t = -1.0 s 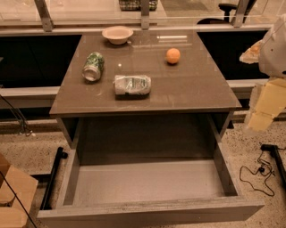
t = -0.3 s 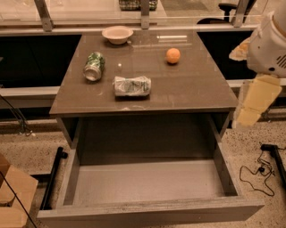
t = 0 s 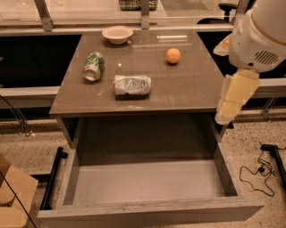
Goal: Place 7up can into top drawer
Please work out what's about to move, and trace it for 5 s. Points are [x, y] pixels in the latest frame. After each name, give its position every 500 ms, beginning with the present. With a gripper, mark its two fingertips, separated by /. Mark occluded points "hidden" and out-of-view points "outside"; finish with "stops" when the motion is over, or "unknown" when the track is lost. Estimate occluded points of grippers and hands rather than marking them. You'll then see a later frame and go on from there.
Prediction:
silver 7up can: [132, 85] [132, 85] [132, 85] [132, 85] [132, 85] [132, 85] [132, 85] [133, 86] [134, 86] [143, 92] [157, 114]
robot gripper: [221, 122]/[214, 52] [200, 114]/[196, 49] [197, 115]/[194, 52] [170, 107]/[169, 50] [143, 98]/[143, 48] [133, 100]/[133, 54] [132, 103]/[132, 64] [132, 104]/[133, 72] [138, 99]/[138, 78] [147, 106]/[146, 83] [163, 130]/[159, 101]

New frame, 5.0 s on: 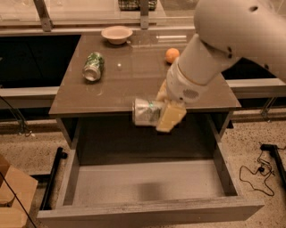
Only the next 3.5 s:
silver 7up can: [157, 114] [160, 141] [158, 156] [157, 158] [159, 166] [163, 175] [165, 177] [167, 177]
robot gripper: [163, 130]/[159, 101] [165, 158]/[162, 130] [158, 172]/[160, 148] [157, 174]/[160, 150] [159, 181]/[162, 159] [163, 190]/[165, 168] [164, 192]/[168, 171] [165, 192]/[169, 171]

